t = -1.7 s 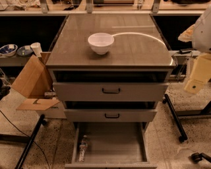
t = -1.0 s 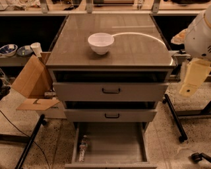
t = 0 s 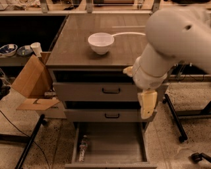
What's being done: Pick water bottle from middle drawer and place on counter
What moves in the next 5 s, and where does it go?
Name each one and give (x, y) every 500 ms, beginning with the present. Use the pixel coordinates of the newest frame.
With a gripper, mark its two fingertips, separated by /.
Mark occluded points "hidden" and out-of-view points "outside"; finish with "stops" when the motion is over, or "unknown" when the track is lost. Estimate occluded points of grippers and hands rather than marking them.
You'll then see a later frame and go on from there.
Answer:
robot gripper: (123, 72)/(144, 119) (107, 87)/(135, 126) (96, 98)/(125, 133) (90, 105)/(120, 136) (85, 109)/(114, 137) (77, 116)/(107, 139) (71, 123)/(101, 141) (66, 130)/(96, 144) (65, 134)/(94, 147) (66, 137)/(93, 150) (66, 138)/(93, 150)

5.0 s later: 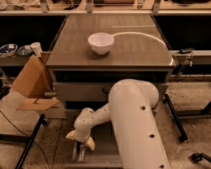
robot gripper: (66, 138)/(93, 150) (69, 140)/(94, 153) (70, 144)/(94, 156) (71, 147)/(94, 159) (71, 148)/(94, 160) (74, 147)/(97, 160) (76, 146)/(99, 160) (77, 145)/(100, 159) (76, 143)/(99, 155) (75, 141)/(99, 153) (75, 141)/(99, 152)

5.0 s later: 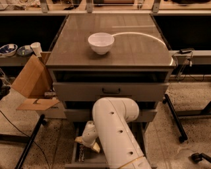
clear plastic water bottle: (83, 149) (83, 149) (83, 149) (83, 149) (83, 149) (85, 149) (88, 149) (89, 149) (92, 149) stops
robot gripper: (75, 141)/(99, 152) (77, 142)/(101, 153) (77, 143)/(101, 154) (77, 144)/(100, 154) (77, 145)/(100, 154) (79, 146)/(97, 154) (82, 147)/(94, 153) (84, 147)/(94, 152) (87, 146)/(97, 152) stops

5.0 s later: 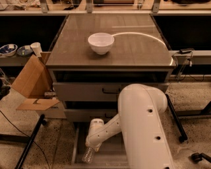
clear plastic water bottle: (92, 148) (92, 148) (93, 150) (94, 152) (96, 155) hidden hidden hidden hidden hidden (95, 104)
robot gripper: (86, 145)/(97, 151) (86, 144)/(98, 151) (87, 145)/(99, 153) (88, 147)/(100, 154) (90, 149)/(103, 157) (93, 157)/(107, 164) (93, 161)/(110, 168) (88, 151)/(108, 160) (82, 125)/(105, 134) (79, 107)/(103, 116) (84, 97)/(108, 107)

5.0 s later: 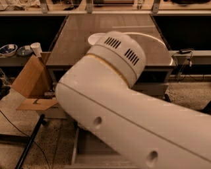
clear plastic water bottle: (95, 104) (103, 85) (111, 70) (118, 56) (126, 43) (133, 42) (137, 41) (137, 40) stops
robot gripper: (84, 97)/(108, 107) (93, 78)/(115, 88) (101, 63)/(122, 72) (110, 49)/(129, 59) (118, 36)/(136, 46) (127, 35)/(143, 46) (131, 34)/(145, 45) (131, 33)/(144, 44) stops

